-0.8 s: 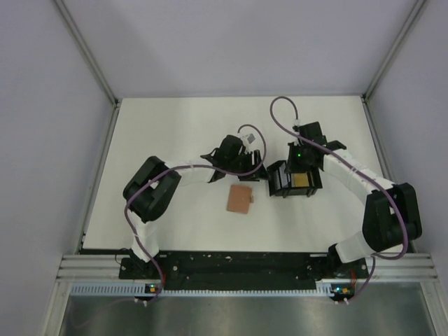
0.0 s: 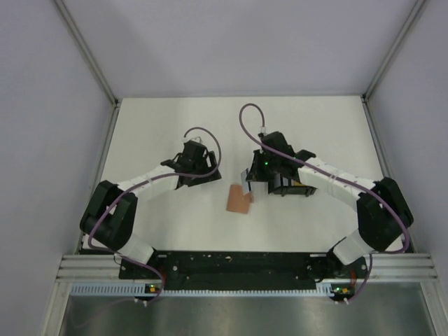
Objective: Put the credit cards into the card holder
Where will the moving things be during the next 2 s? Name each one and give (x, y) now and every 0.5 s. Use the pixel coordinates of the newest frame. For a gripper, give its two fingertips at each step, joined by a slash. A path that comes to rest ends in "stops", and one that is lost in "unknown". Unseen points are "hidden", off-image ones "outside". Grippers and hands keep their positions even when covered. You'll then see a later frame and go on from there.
grey credit card with dark stripe: (246, 181) (249, 194) (255, 193) (259, 196) (260, 199)
robot's left gripper: (202, 181)/(220, 176) (205, 189)/(221, 185) (209, 190)/(223, 188) (213, 191)/(223, 189) (217, 192)/(223, 192)
robot's right gripper: (247, 179)/(247, 179) (250, 191)/(250, 191) (255, 192)/(255, 192) (260, 192)/(260, 192) (262, 195)/(262, 195)

